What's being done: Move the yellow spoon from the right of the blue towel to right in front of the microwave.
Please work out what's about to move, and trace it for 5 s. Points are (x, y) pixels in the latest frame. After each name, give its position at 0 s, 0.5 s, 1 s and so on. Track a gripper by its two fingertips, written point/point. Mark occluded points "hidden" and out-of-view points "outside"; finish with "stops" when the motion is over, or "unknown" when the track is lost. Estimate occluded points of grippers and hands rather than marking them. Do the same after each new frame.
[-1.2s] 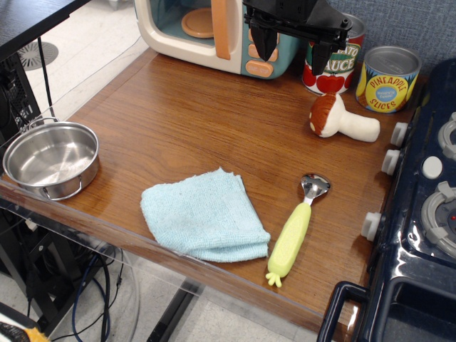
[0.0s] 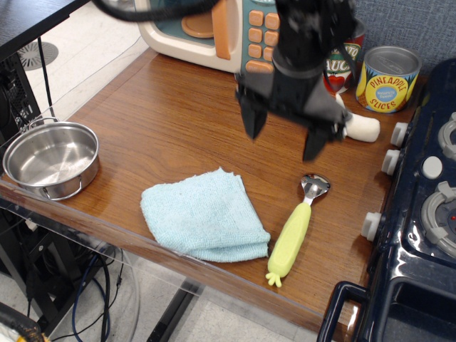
yellow-handled spoon: (295, 231) (295, 231) (295, 231) (295, 232) (294, 227) (274, 166) (237, 95) (207, 77) (191, 74) (183, 82) (184, 90)
black robot gripper: (253, 138)/(308, 161) (261, 204)/(317, 231) (254, 228)/(307, 256) (269, 230)/(306, 249) (277, 227)/(305, 239) (258, 169)/(289, 174) (222, 102)/(249, 96) (198, 86)/(217, 76) (185, 83)/(202, 73) (178, 91)/(193, 82) (179, 98)/(195, 89)

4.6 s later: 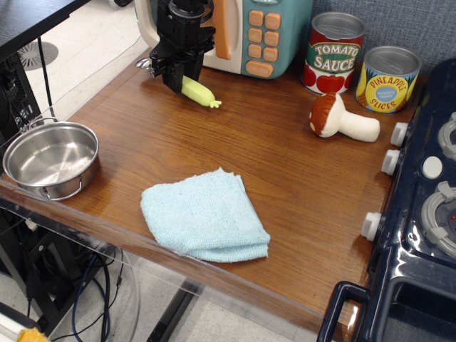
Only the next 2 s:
yellow-handled spoon: (181, 84) (185, 92) stops
black robot gripper: (176, 93)/(192, 83) (180, 100)/(196, 90) (180, 106)/(208, 93) (187, 94)/(221, 79) (186, 71)/(223, 56)

